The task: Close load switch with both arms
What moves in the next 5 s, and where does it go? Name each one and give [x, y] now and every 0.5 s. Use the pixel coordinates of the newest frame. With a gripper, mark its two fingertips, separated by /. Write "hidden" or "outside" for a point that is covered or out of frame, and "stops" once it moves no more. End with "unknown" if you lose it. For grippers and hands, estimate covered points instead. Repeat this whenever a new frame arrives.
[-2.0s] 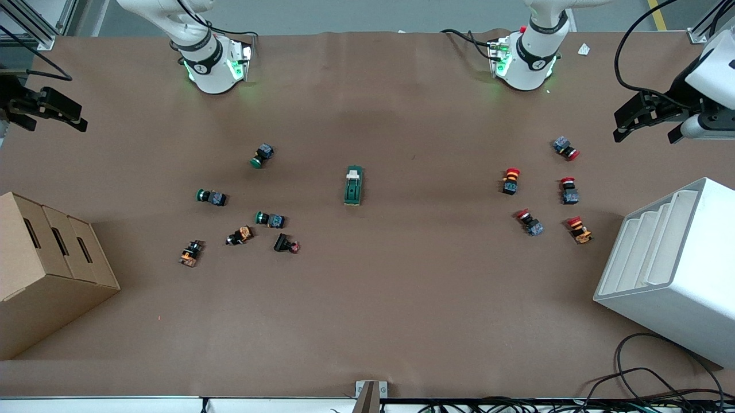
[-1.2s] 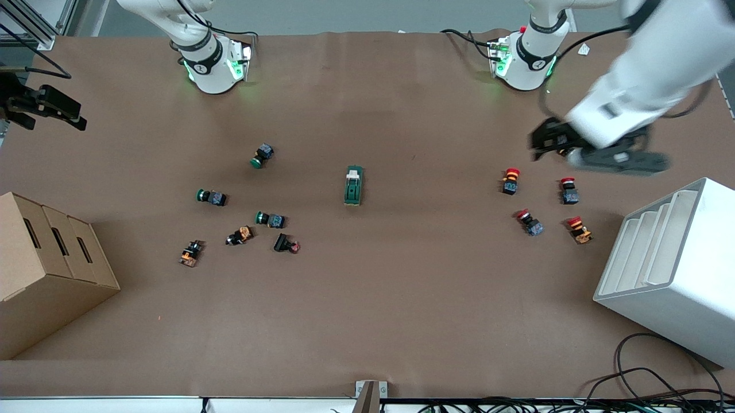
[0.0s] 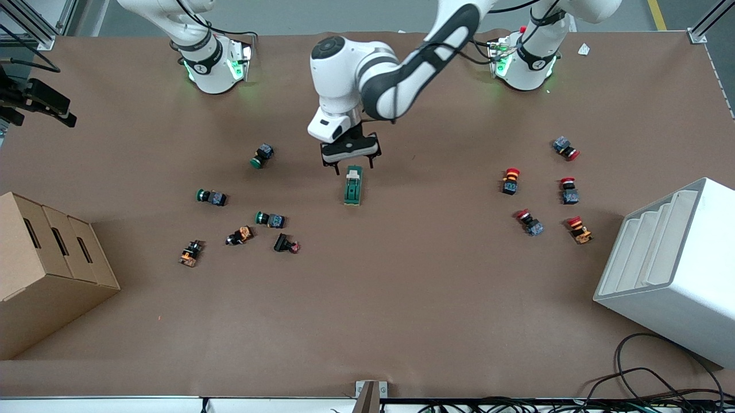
robot's right gripper: [24, 122]/[73, 123] [23, 123]/[71, 125] [45, 148]/[90, 150] [137, 145]/[169, 167] [233, 163]/[252, 190] [310, 177]/[324, 202] [337, 176]/[351, 198] [347, 168]/[363, 188] [349, 172]/[365, 192] [350, 174]/[365, 195] [351, 194]/[365, 216]

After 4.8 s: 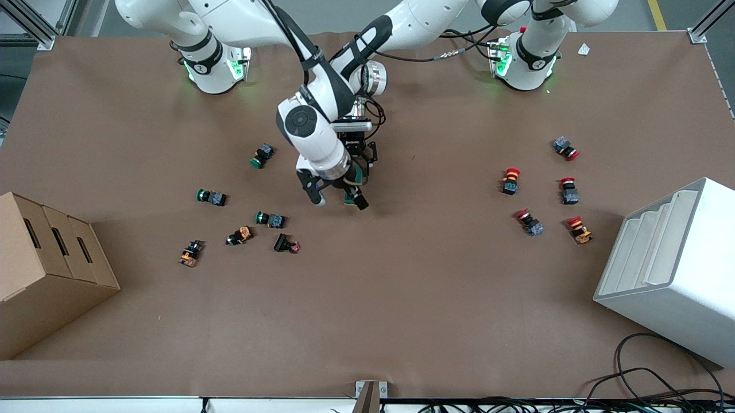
robot's left gripper: [340, 177]/[368, 176] [340, 177]/[368, 176] [342, 180]/[370, 179] [339, 180]/[367, 179] [331, 169]/[362, 164] [357, 178]/[394, 167] [451, 196]/[492, 180] [561, 186]/[611, 175] [615, 153]/[666, 150] [612, 148]/[663, 148] [606, 142]/[655, 142]
robot's right gripper: [350, 185]/[365, 206] [352, 197]/[366, 219] [350, 211]/[363, 233] [299, 215]/[320, 236] [182, 198]/[216, 206] [87, 189]/[128, 191] [40, 188]/[83, 191] [21, 176]/[66, 179] [27, 171]/[72, 173] [27, 156]/[72, 159] [28, 154]/[74, 156]

